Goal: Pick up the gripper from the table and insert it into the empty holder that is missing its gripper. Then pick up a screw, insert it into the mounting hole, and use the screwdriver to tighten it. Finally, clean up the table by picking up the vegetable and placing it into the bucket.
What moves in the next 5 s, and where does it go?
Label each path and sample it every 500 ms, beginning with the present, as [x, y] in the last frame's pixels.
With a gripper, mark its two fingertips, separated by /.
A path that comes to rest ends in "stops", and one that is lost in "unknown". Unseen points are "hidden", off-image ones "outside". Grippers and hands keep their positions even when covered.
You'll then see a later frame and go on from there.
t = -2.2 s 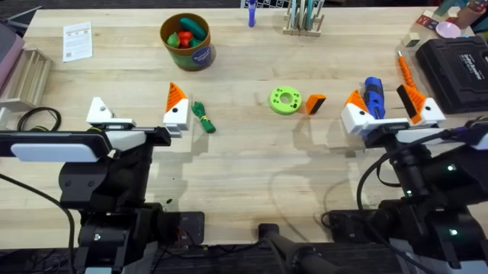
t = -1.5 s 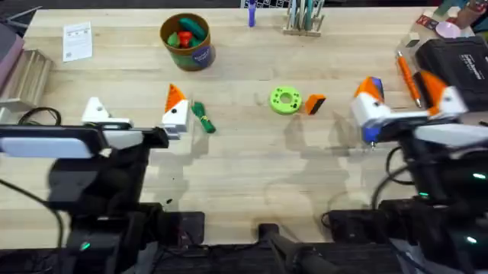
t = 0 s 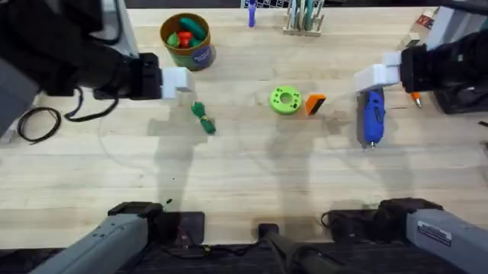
green toy vegetable bundle: [203, 117] [199, 119] [196, 121] stops
left gripper: [139, 88]/[181, 90] [154, 100]/[188, 102] [169, 112]/[195, 115] [181, 121]/[200, 124] [175, 107]/[198, 110] [156, 90]/[197, 87] [143, 86]/[203, 77] [143, 73]/[203, 70] [142, 60]/[202, 63] [119, 31]/[190, 29] [120, 44]/[203, 51]

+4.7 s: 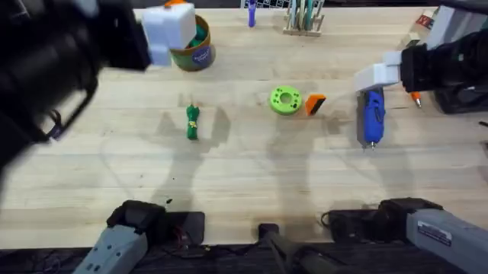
left gripper: [95, 9]/[179, 0] [136, 68]/[218, 84] [190, 97]/[248, 138] [197, 105]/[249, 151] [200, 109]/[250, 158] stops
right gripper: [368, 88]/[412, 89] [368, 88]/[412, 89] [368, 88]/[412, 89] [368, 88]/[412, 89] [368, 88]/[412, 89] [368, 88]/[412, 89] [368, 88]/[412, 89] [366, 84]/[410, 85] [338, 94]/[381, 92] [321, 99]/[361, 96] [308, 102]/[346, 98]

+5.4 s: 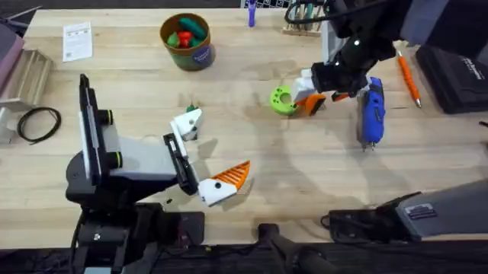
orange gripper finger: [315, 104] [317, 105] [322, 86] [317, 53] [298, 51] [267, 89] [241, 121] [235, 132] [227, 139] [220, 135] [213, 132]
right gripper: [297, 104]/[334, 100] [309, 103]/[329, 102] [320, 82]/[331, 85] [317, 48]/[328, 55] [301, 46]/[311, 56] [273, 83]/[281, 94] [250, 116]/[256, 126] [245, 126]/[251, 136] [237, 131]/[243, 142] [230, 127]/[236, 138] [223, 123]/[230, 135]

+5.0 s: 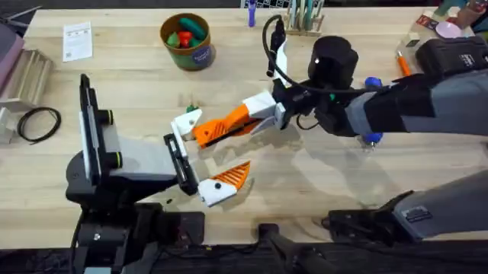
orange gripper finger: [213, 132] [210, 130] [206, 125] [204, 123] [202, 122] [201, 122] [201, 121] [202, 122] stops
left gripper: [201, 110]/[250, 161] [201, 109]/[250, 160] [201, 109]/[249, 159] [200, 108]/[249, 158] [199, 108]/[249, 157] [198, 107]/[248, 156] [198, 107]/[248, 155] [207, 111]/[249, 156] [219, 116]/[249, 158] [228, 119]/[250, 160] [228, 119]/[250, 160]
right gripper: [223, 123]/[230, 135] [220, 122]/[226, 134] [215, 118]/[220, 129] [212, 115]/[217, 127] [208, 116]/[213, 128] [207, 115]/[211, 127] [205, 114]/[210, 126] [217, 102]/[224, 115] [231, 87]/[241, 102] [250, 77]/[262, 92] [281, 87]/[298, 93]

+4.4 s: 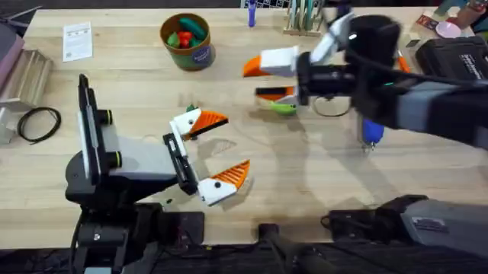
small black screw: hidden hidden [294, 105] hidden [294, 105] [294, 105] hidden hidden hidden [307, 78] [266, 59]
right gripper: [243, 75]/[255, 92] [275, 85]/[291, 93] [298, 96]/[314, 97] [287, 106]/[298, 106] [284, 106]/[296, 105] [284, 107]/[295, 106] [287, 109]/[294, 107] [288, 108]/[293, 107] [289, 107]/[293, 107] [304, 75]/[308, 78] [265, 56]/[268, 59]

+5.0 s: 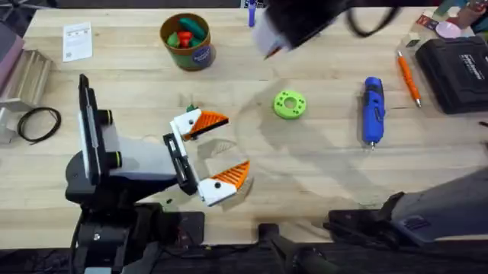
right gripper: [265, 56]/[268, 59] [236, 82]/[240, 83] [207, 107]/[211, 108] [190, 122]/[194, 123] [189, 122]/[194, 123] [189, 122]/[194, 123] [189, 122]/[194, 123] [189, 122]/[194, 123] [188, 122]/[195, 123] [187, 122]/[198, 125] [202, 117]/[217, 121]

